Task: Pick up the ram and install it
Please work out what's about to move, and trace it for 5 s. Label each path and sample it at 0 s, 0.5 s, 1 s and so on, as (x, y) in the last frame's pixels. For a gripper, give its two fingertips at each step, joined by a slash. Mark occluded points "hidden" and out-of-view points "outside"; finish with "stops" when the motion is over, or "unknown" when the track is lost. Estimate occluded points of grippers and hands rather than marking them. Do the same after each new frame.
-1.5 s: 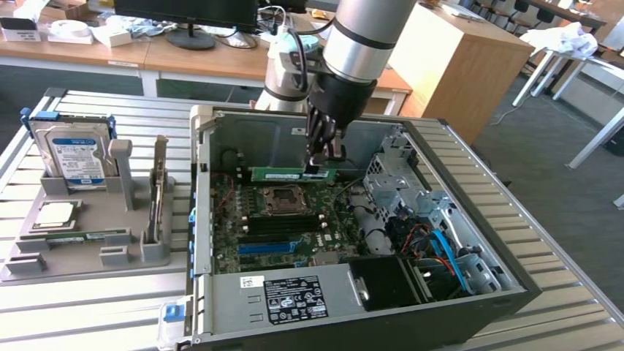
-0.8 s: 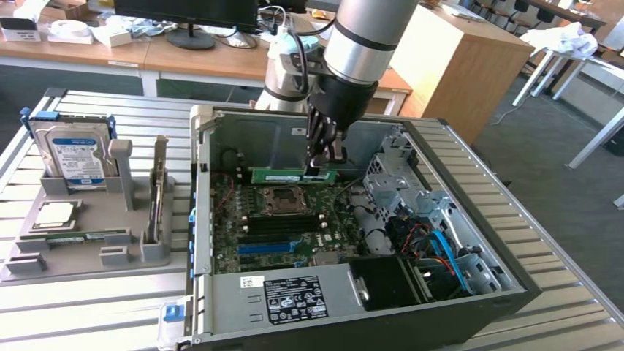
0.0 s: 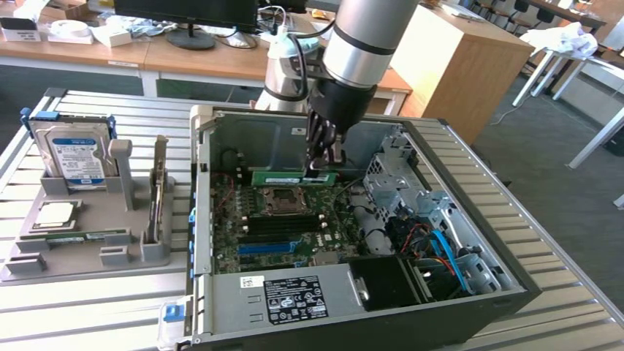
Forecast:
green RAM stick: (293, 179) (293, 183) (293, 187) (292, 190) (292, 192) (292, 193) (292, 195) (293, 198) stops
gripper: (309, 175)/(309, 175) (307, 182)/(307, 183) (307, 184)/(307, 185) (306, 186)/(306, 187) (306, 188)/(306, 189) (306, 190)/(306, 191) (305, 192)/(306, 192) stops

